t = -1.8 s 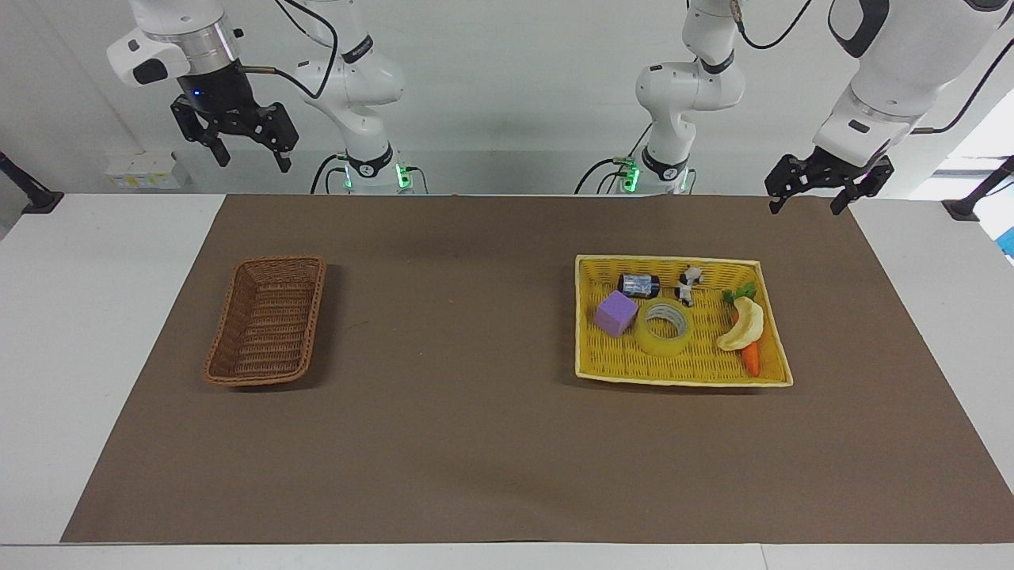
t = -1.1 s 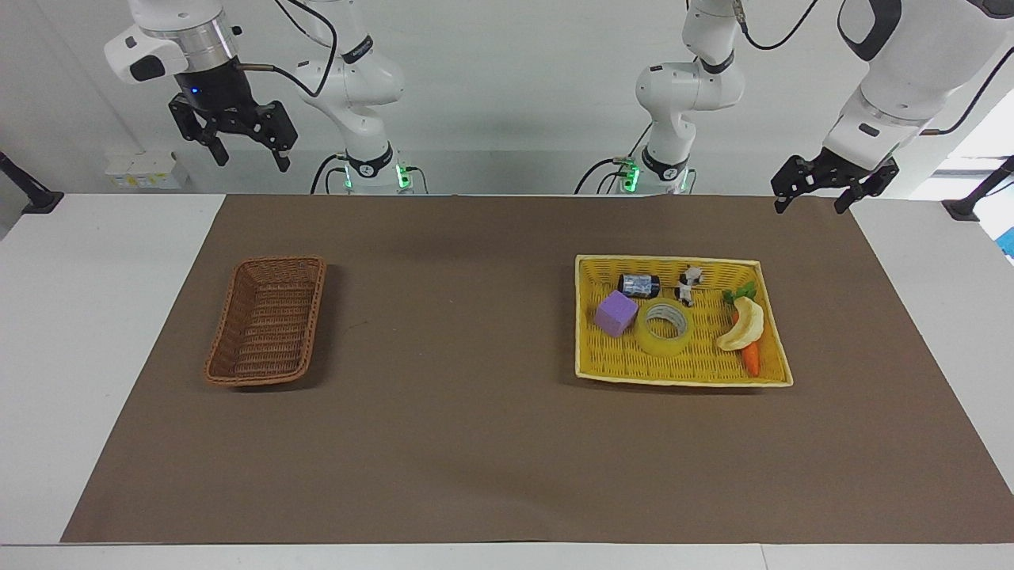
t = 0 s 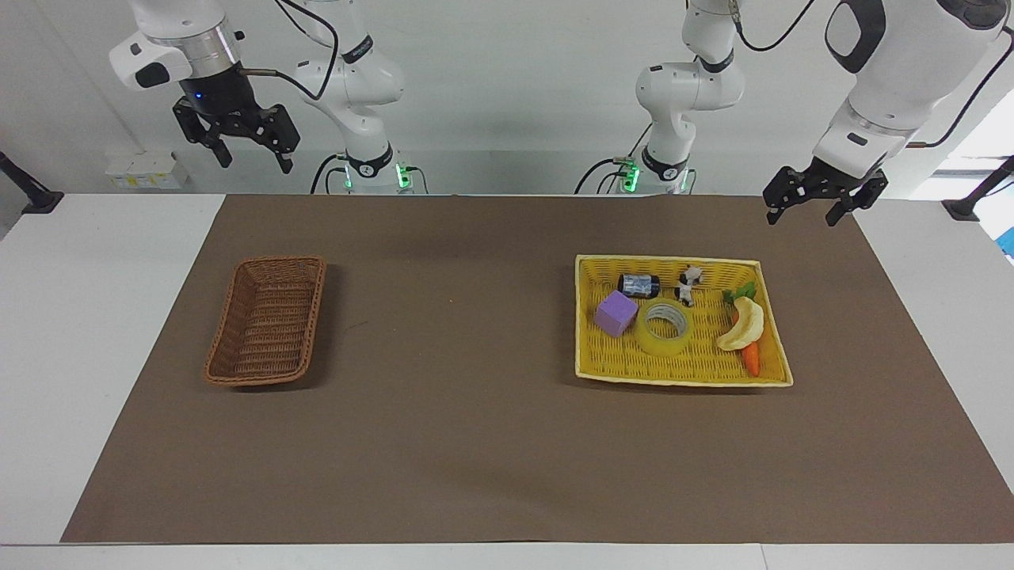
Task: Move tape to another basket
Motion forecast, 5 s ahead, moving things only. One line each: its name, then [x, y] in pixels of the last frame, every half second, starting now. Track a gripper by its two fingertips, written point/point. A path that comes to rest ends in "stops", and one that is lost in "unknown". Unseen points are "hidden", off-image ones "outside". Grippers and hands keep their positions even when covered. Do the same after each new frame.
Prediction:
yellow tape roll: [664, 328] [664, 328] [664, 328] [664, 328] [664, 328] [658, 325] [660, 318] [680, 300] [660, 268] [580, 242] [501, 224]
robot's left gripper: [774, 221]/[829, 222] [764, 224]/[819, 226] [753, 236]/[806, 238] [725, 269]/[771, 272] [671, 316]/[713, 320] [658, 337]/[683, 339] [675, 327]/[686, 328] [695, 310]/[707, 310] [686, 277]/[699, 277] [602, 252]/[613, 252] [505, 231]/[517, 234]
robot's right gripper: [229, 163]/[286, 169] [229, 163]/[286, 169] [229, 163]/[286, 169] [229, 163]/[286, 169] [230, 163]/[286, 169] [230, 162]/[287, 168] [231, 162]/[287, 168] [233, 163]/[289, 169] [233, 168]/[289, 174] [280, 196]/[331, 190] [372, 229]/[416, 214]

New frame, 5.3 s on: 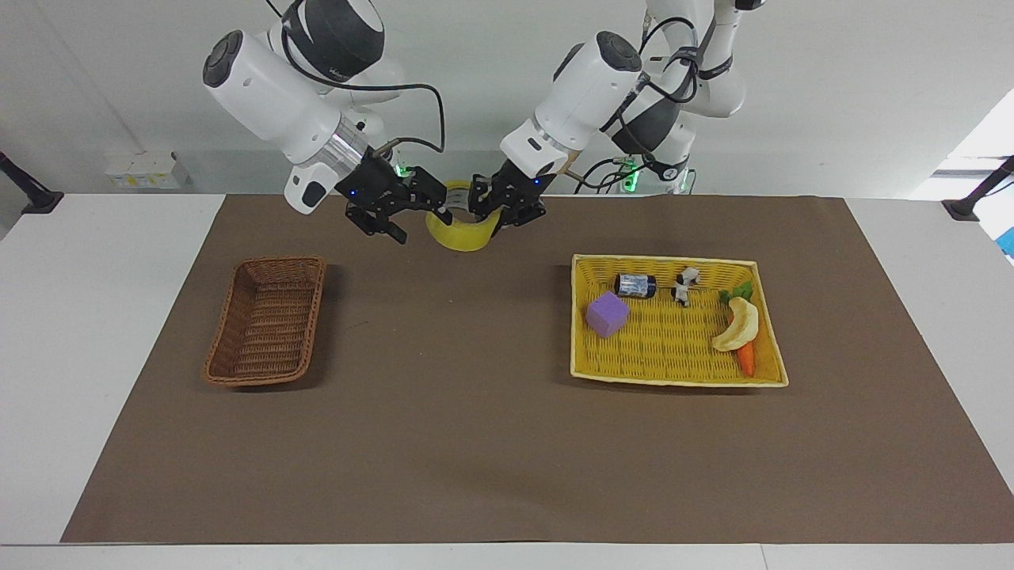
yellow tape roll: [463, 218] [442, 230] [427, 214] [418, 209] [412, 211] [285, 220] [250, 283] [276, 296] [277, 302] [274, 306] [265, 310]
robot's left gripper: [476, 231]/[488, 235] [454, 245]/[465, 249] [436, 229]/[447, 234] [425, 197]/[453, 212] [485, 191]/[527, 206] [594, 242]/[640, 250] [708, 260]/[757, 264] [716, 255]/[765, 259] [719, 256]/[768, 259] [720, 256]/[768, 259] [759, 254]/[811, 256]
robot's right gripper: [407, 239]/[449, 222] [392, 227]/[430, 206] [398, 229]/[428, 210] [406, 222]/[408, 221] [401, 223]/[401, 223] [281, 228]/[281, 228] [245, 288]/[245, 288] [270, 300]/[270, 300] [268, 305]/[284, 304] [225, 308]/[261, 306] [203, 301]/[253, 305]

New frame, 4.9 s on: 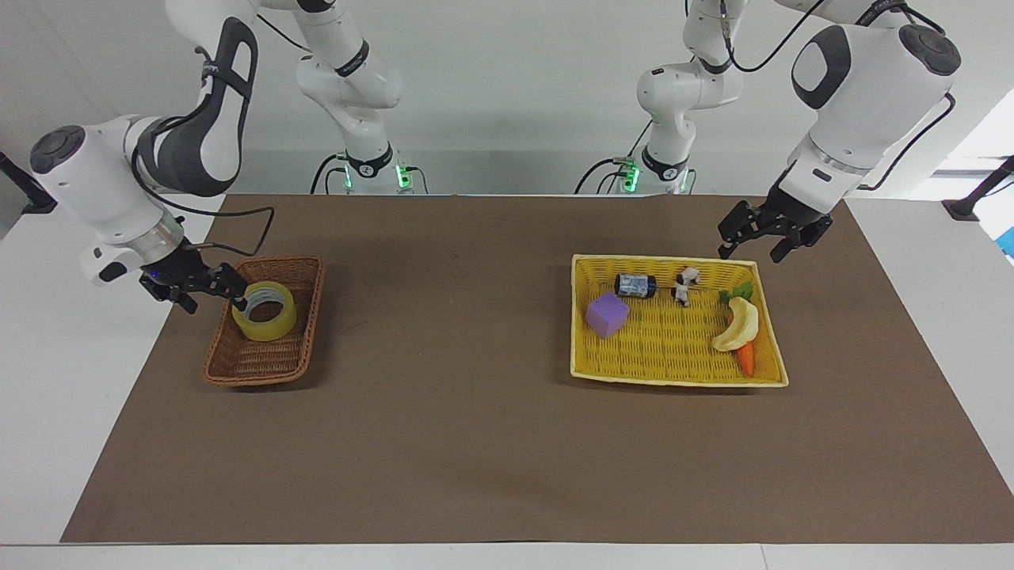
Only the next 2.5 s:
robot's left gripper: [749, 255]/[800, 258] [778, 206]/[831, 210] [783, 196]/[840, 199] [786, 193]/[844, 195] [788, 207]/[844, 209] [789, 207]/[845, 208]
robot's right gripper: [197, 306]/[247, 308] [245, 239]/[295, 248] [275, 209]/[328, 217] [239, 164]/[296, 170] stops

